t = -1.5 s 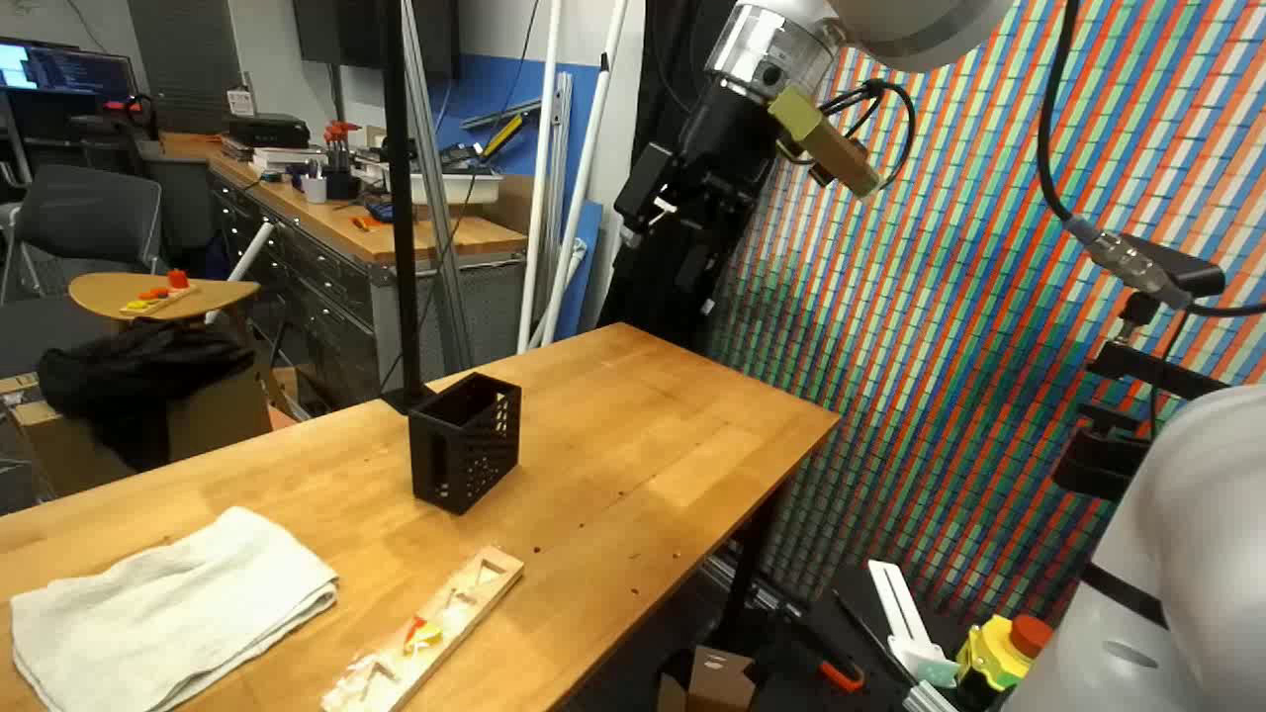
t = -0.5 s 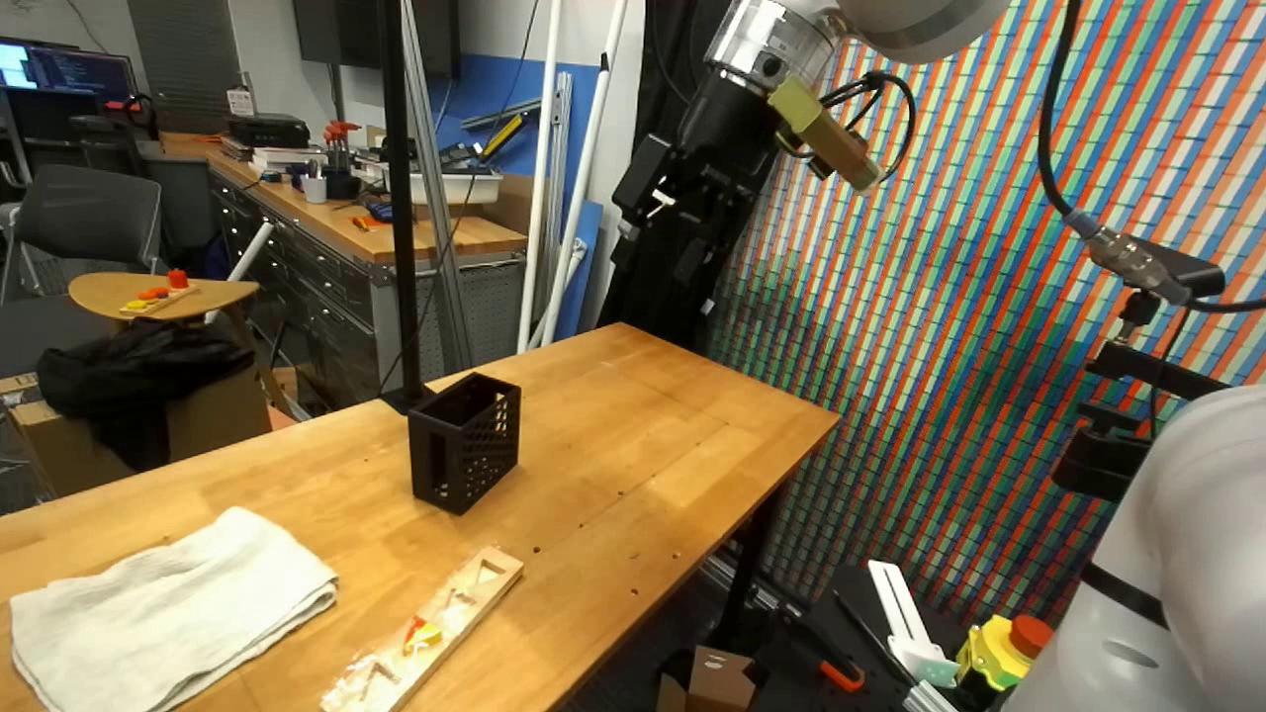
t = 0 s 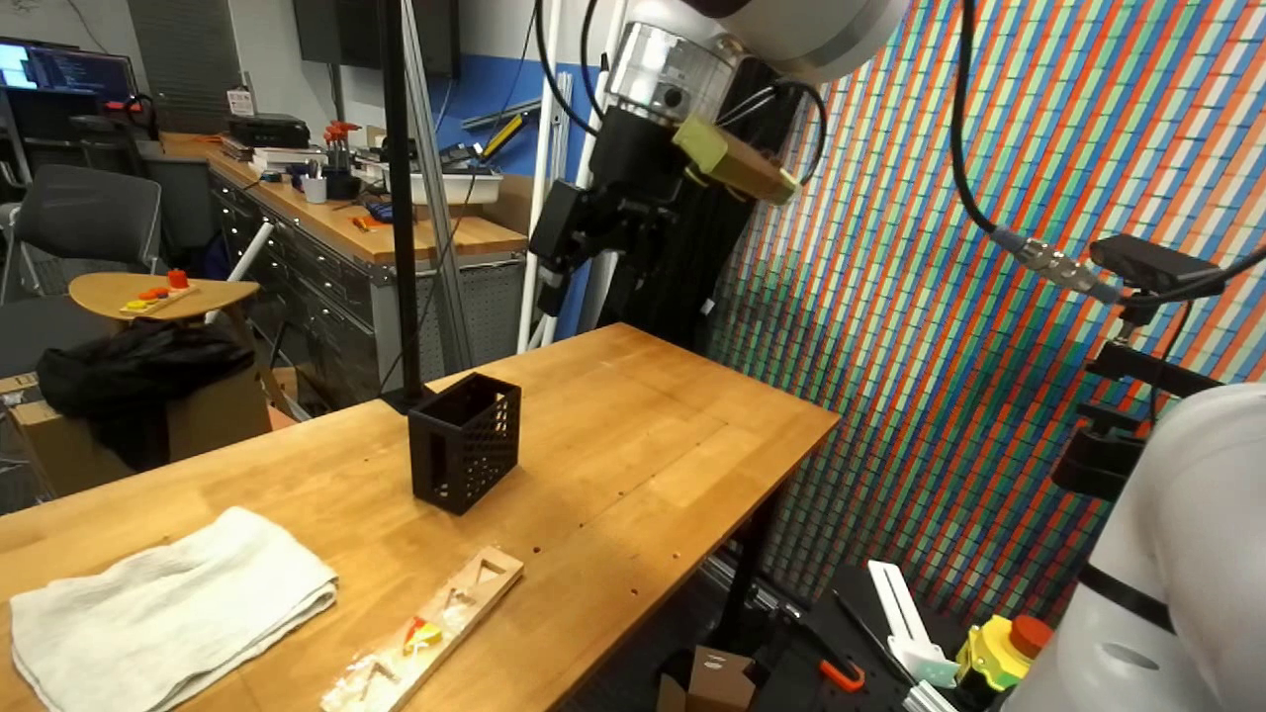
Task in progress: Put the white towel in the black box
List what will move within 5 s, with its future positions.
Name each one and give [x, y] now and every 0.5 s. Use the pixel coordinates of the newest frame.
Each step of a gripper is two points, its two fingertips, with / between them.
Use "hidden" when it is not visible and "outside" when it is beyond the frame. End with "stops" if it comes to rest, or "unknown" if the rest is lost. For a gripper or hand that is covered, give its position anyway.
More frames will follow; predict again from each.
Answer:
white towel: [170, 611] [170, 611] [170, 611] [170, 611] [170, 611] [170, 611] [174, 612] [185, 602] [208, 579] [232, 505] [276, 413]
gripper: [612, 309]/[550, 313] [472, 330]/[393, 350] [367, 368]/[284, 407] [290, 435]/[202, 483] [252, 493]/[166, 551] [227, 540]/[151, 606] [254, 554]/[192, 615] [251, 560]/[219, 591] [248, 556]/[238, 565] [262, 486]/[251, 494] [299, 386]/[287, 392]

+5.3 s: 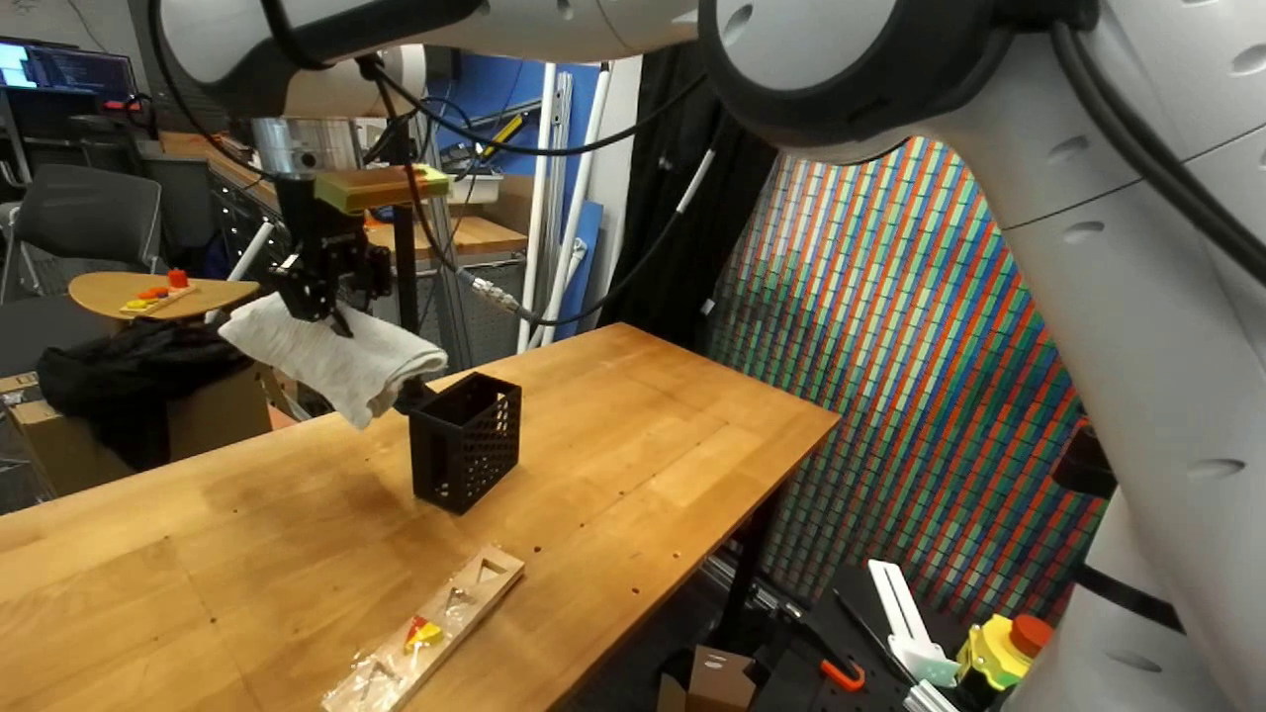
white towel: [336, 354] [438, 341] [450, 356] [455, 373] [458, 389] stops
gripper: [360, 334]/[350, 338] [462, 319]/[454, 323] [494, 335]/[488, 339] [479, 362]/[474, 366] [474, 389]/[468, 393] [475, 410]/[470, 414] [476, 436]/[471, 438] [477, 445]/[471, 447] [478, 409]/[466, 414] [487, 365]/[457, 377] [492, 352]/[477, 360]

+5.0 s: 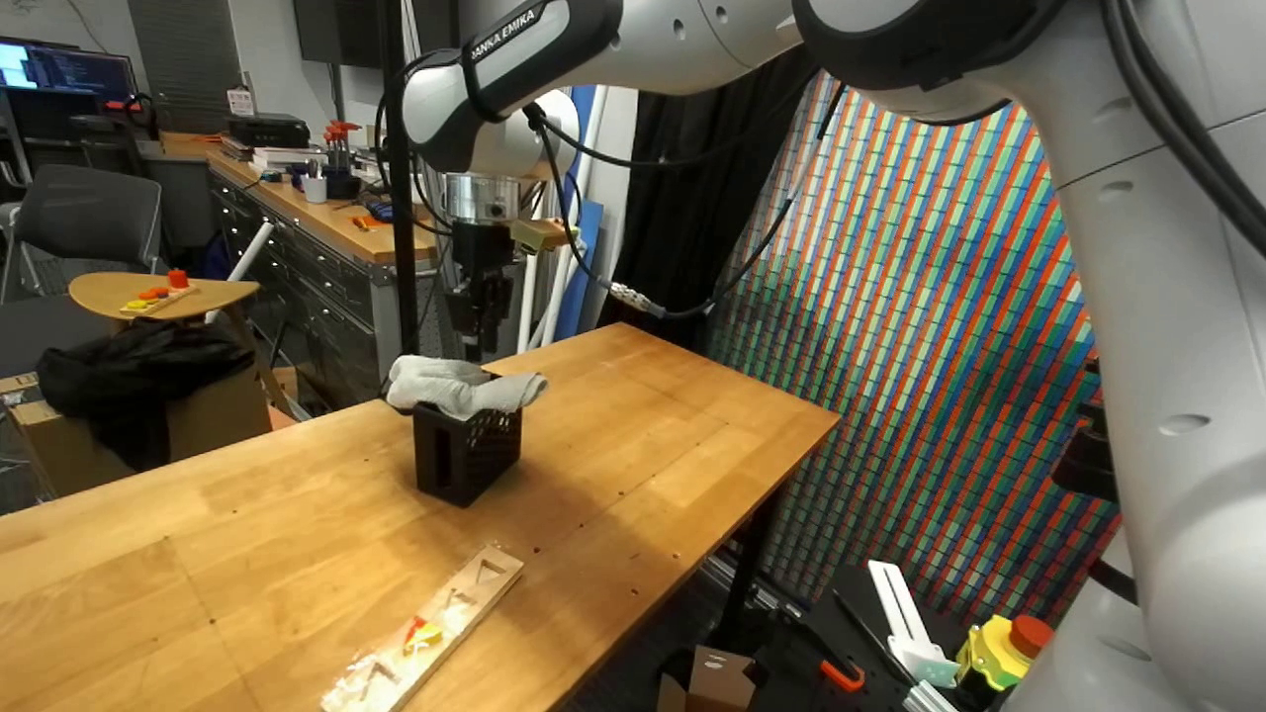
gripper: [492, 352]/[477, 360] [480, 363]/[477, 365] [480, 384]/[476, 386] [481, 403]/[477, 405] [482, 431]/[478, 433] [482, 427]/[478, 429] [480, 367]/[476, 369] [467, 351]/[463, 353] [439, 348]/[436, 351] [428, 349]/[425, 351] [432, 357]/[428, 360]

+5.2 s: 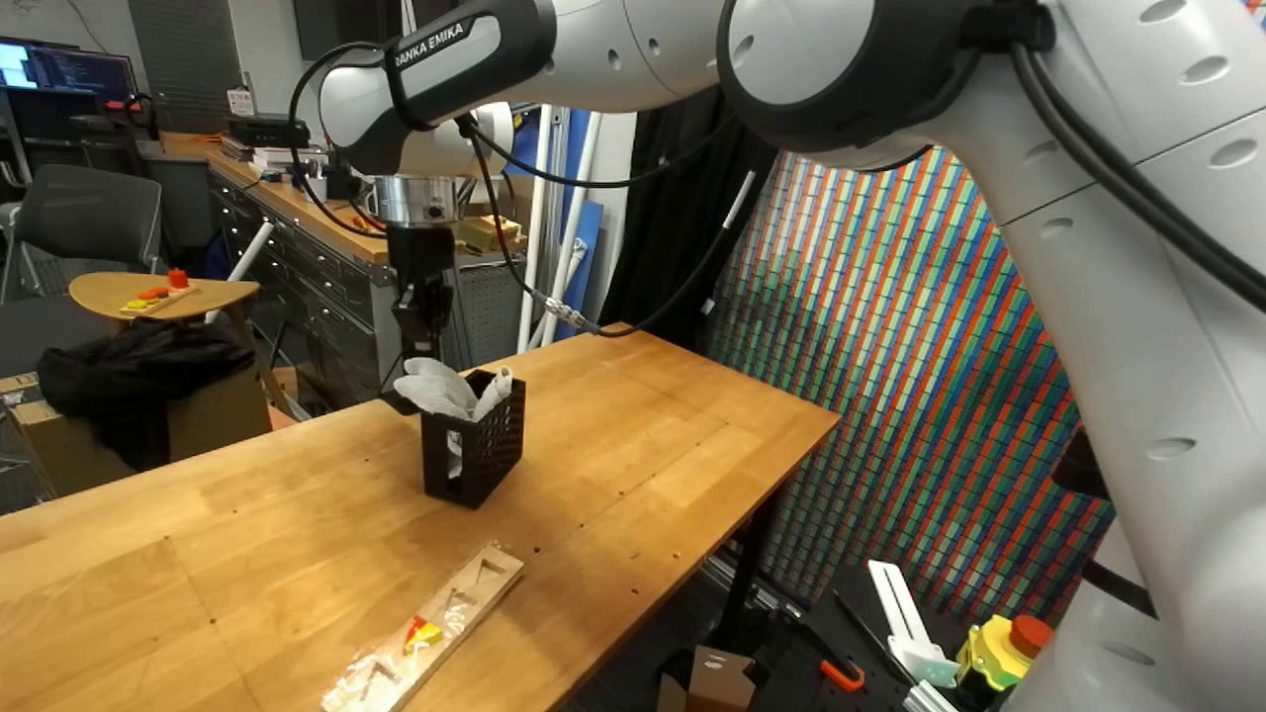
gripper: [435, 363]/[432, 366] [456, 384]/[453, 387] [480, 383]/[476, 386] [483, 392]/[480, 395] [491, 420]/[487, 423] [493, 436]/[490, 439] [492, 432]/[488, 435] [473, 389]/[469, 392] [438, 351]/[434, 355] [416, 350]/[412, 354] [430, 375]/[426, 379]

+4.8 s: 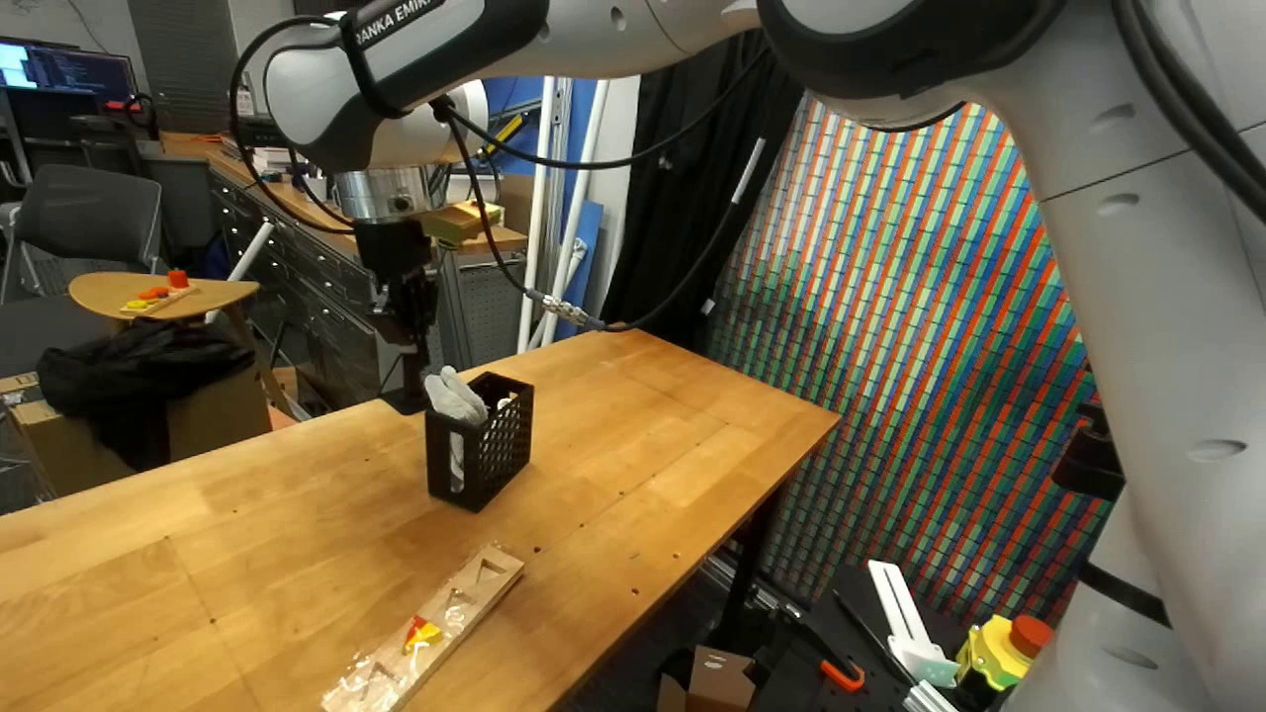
white towel: [467, 423] [469, 423] [470, 423] [472, 425] [474, 427] [477, 429] [477, 434] [479, 440] [481, 446] stops
gripper: [424, 364]/[420, 368] [435, 390]/[431, 394] [451, 395]/[447, 399] [457, 393]/[453, 397] [471, 399]/[467, 404] [488, 400]/[483, 404] [491, 411]/[486, 414] [497, 426]/[492, 429] [494, 440]/[489, 442] [493, 461]/[488, 463] [493, 456]/[488, 457]

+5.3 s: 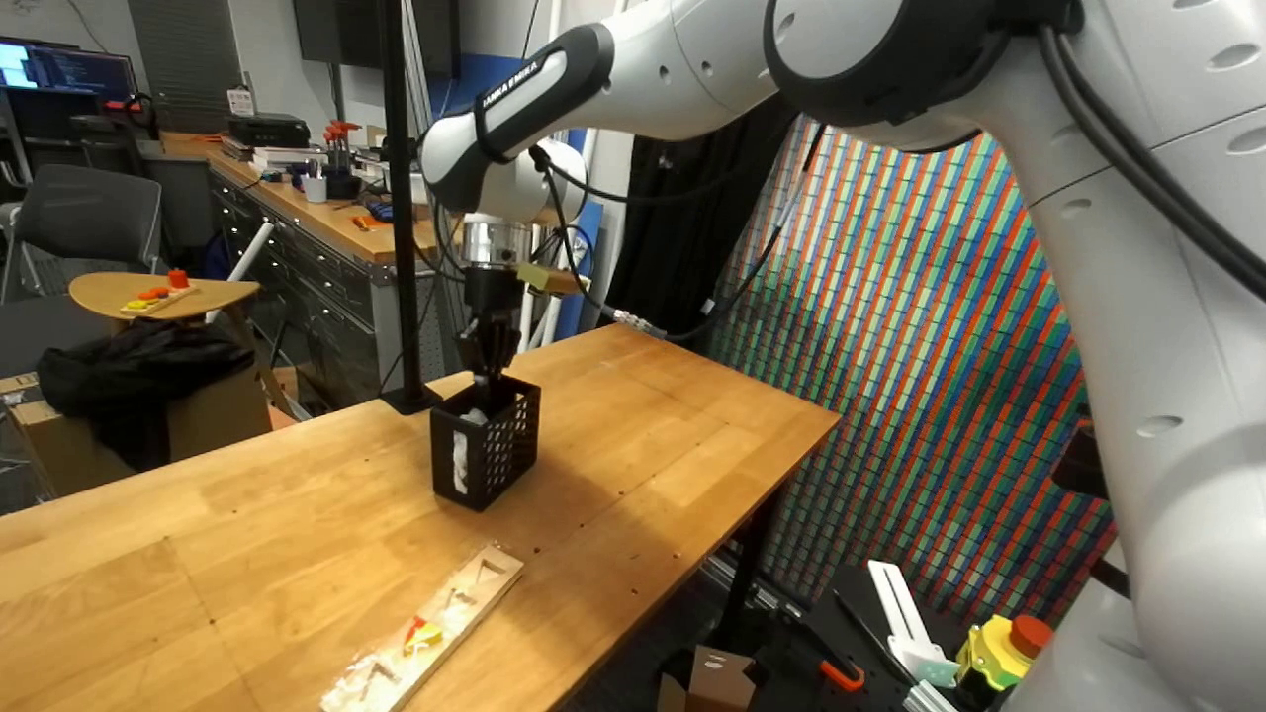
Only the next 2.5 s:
gripper: [491, 400]/[486, 402] [508, 306]/[503, 308] [511, 269]/[501, 274] stops

